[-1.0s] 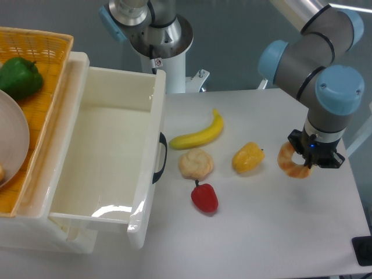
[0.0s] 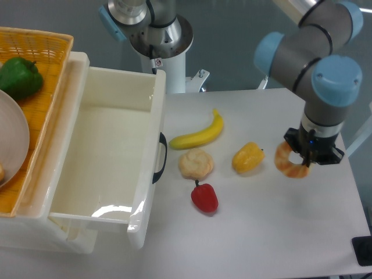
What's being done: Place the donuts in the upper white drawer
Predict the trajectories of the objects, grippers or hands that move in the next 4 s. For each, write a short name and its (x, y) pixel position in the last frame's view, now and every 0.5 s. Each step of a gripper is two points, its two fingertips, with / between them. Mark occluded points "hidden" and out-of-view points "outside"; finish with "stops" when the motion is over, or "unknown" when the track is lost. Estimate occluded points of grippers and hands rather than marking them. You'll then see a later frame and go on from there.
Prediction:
orange twisted donut: (292, 160) (253, 146) (197, 131) (144, 134) (129, 151) (135, 164) stops
gripper: (313, 164)/(309, 163) (270, 149)/(266, 147) (221, 133)/(216, 132) (152, 134)/(142, 131) (130, 140)/(111, 132) (133, 140)/(96, 125) (178, 136)/(139, 124) (237, 125)/(198, 115) (275, 128)/(241, 112)

